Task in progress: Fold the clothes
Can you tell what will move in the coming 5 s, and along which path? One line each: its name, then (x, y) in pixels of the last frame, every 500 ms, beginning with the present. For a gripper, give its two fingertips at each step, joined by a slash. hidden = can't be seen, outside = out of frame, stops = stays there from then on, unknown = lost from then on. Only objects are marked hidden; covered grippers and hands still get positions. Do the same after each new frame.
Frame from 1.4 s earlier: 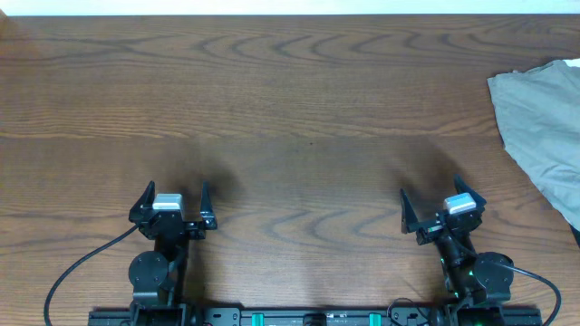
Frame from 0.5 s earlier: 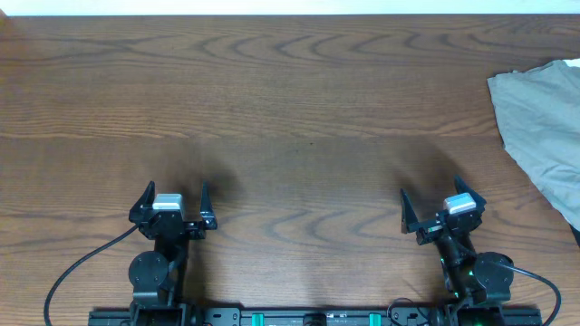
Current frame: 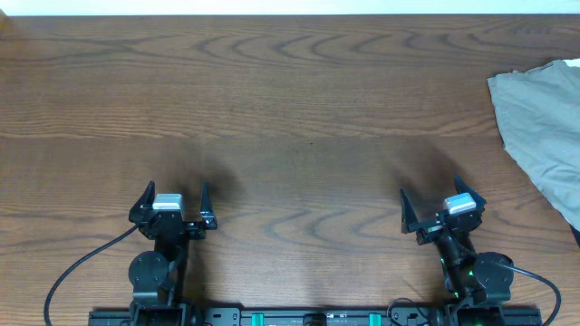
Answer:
robot's left gripper: (154, 185)/(204, 186) (155, 185)/(204, 185) (165, 185)/(211, 186) (154, 156)/(204, 154) (166, 139)/(214, 133) (169, 143)/(216, 136) (169, 143)/(216, 136) (169, 142)/(216, 135) (169, 140)/(215, 133) (168, 139)/(215, 132) (168, 131)/(215, 125)
robot's right gripper: (402, 190)/(451, 176) (401, 191)/(449, 176) (398, 190)/(443, 173) (400, 148)/(445, 138) (400, 128)/(441, 134) (535, 146)/(568, 185) outside outside outside outside outside

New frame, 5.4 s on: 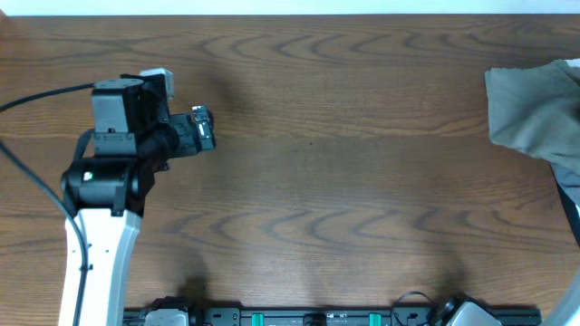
grey-green shorts: (542, 110) (403, 107) (323, 117) (320, 116) (325, 116) (342, 128) (354, 135) (357, 134) (357, 131) (358, 126) (363, 125)
robot's left gripper: (160, 122)/(209, 116) (116, 109)/(176, 101) (125, 117)/(182, 110) (178, 135)/(220, 128) (227, 143)/(266, 143) (228, 141)/(267, 143) (228, 139)/(267, 141) (228, 138)/(267, 140) (229, 135)/(268, 137) (229, 135)/(268, 137) (233, 145)/(271, 150)
robot's right gripper: (578, 75)/(578, 75) (360, 48)/(374, 45) (320, 77)/(352, 69) (364, 105)/(394, 107) (389, 107)/(400, 109) (410, 138)/(410, 138) (434, 139)/(435, 139) (423, 117)/(443, 126) (408, 98)/(408, 98) (374, 17)/(388, 26) (400, 64)/(414, 74)

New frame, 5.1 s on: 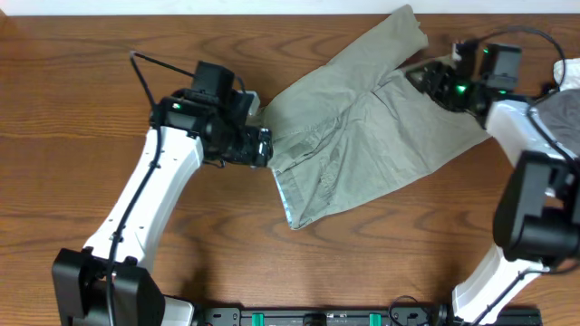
grey-green shorts: (363, 125) (363, 125) (383, 139) (399, 152) (406, 158) (407, 158) (403, 155) stops
robot's left gripper: (235, 150)/(272, 156) (250, 138)/(266, 142) (249, 139)/(265, 143) (251, 139)/(276, 145) (287, 176)/(306, 177) (298, 181)/(300, 181) (245, 114)/(246, 114) (255, 128)/(261, 125) (285, 177)/(294, 175) (275, 179)/(290, 177) (296, 169)/(297, 169)
robot's right gripper: (409, 78)/(425, 90) (421, 133)/(423, 134) (383, 174)/(385, 175) (452, 201)/(454, 201) (454, 200)/(456, 200) stops

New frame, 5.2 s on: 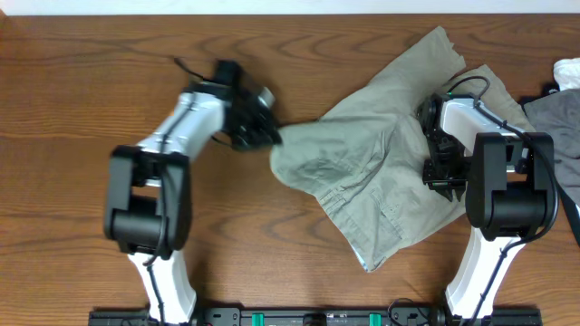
grey-green shorts: (401, 151) (391, 145) (389, 149) (389, 149) (389, 149) (387, 152) (375, 164) (364, 176) stops
robot's left gripper: (276, 133)/(277, 132) (238, 101)/(241, 99) (232, 112)/(245, 104) (282, 140)/(288, 140) (253, 113)/(259, 113) (202, 123)/(211, 119) (240, 151)/(250, 147) (249, 159)/(263, 155) (246, 158)/(260, 155) (246, 155)/(261, 152) (246, 153)/(261, 149)
robot's right gripper: (453, 199)/(458, 199) (450, 199)/(456, 198) (441, 189)/(449, 189) (420, 153)/(429, 154) (392, 157)/(408, 155) (414, 138)/(425, 140) (399, 178)/(404, 178) (329, 205)/(332, 203) (399, 122)/(422, 124) (415, 114)/(435, 121) (432, 85)/(432, 85)

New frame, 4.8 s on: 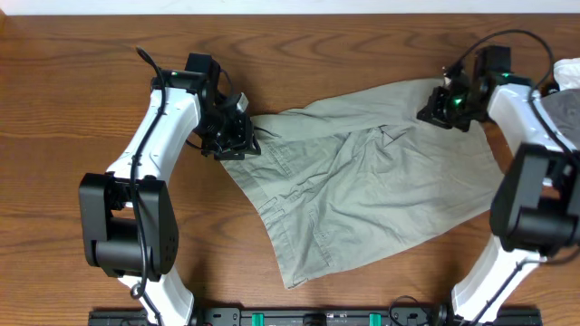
grey-green shorts: (362, 175) (368, 172) (373, 169) (374, 167) (375, 166) (376, 165) (377, 164) (377, 163) stops
robot's left gripper: (246, 155)/(261, 152) (247, 151)/(261, 148) (244, 150)/(263, 146) (230, 144)/(252, 141) (231, 146)/(253, 143) (232, 144)/(254, 141) (232, 144)/(254, 141) (232, 143)/(254, 141) (232, 143)/(254, 141) (232, 145)/(254, 142) (230, 155)/(248, 152)
robot's right gripper: (420, 114)/(420, 114) (437, 39)/(437, 39) (408, 54)/(429, 68) (406, 73)/(413, 76) (382, 81)/(382, 81) (364, 39)/(365, 40) (387, 43)/(387, 43) (408, 63)/(408, 63) (381, 37)/(381, 37) (369, 8)/(369, 8) (420, 20)/(420, 20)

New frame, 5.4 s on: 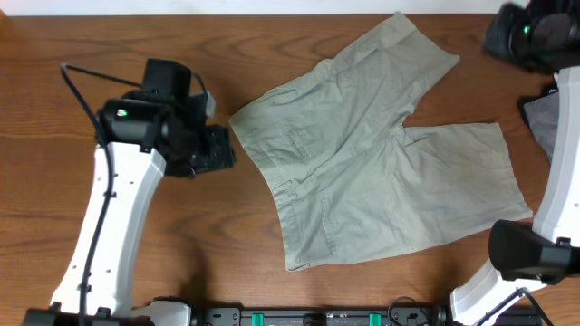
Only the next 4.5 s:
grey-green shorts: (374, 159) (374, 159) (372, 161) (340, 163) (311, 166) (304, 169) stops
robot's left gripper: (210, 164)/(236, 160) (267, 242)/(291, 238) (291, 261)/(293, 261) (220, 218)/(221, 218) (174, 200)/(175, 199) (163, 195)/(176, 184) (148, 185)/(168, 170) (148, 184)/(168, 169) (154, 191)/(176, 177) (147, 207)/(175, 189)
robot's right gripper: (484, 44)/(501, 51) (447, 108)/(462, 114) (445, 109)/(460, 114) (443, 106)/(461, 112) (425, 115)/(446, 123) (412, 82)/(428, 87) (398, 75)/(404, 80) (408, 42)/(412, 46) (409, 75)/(415, 81) (430, 136)/(448, 145)

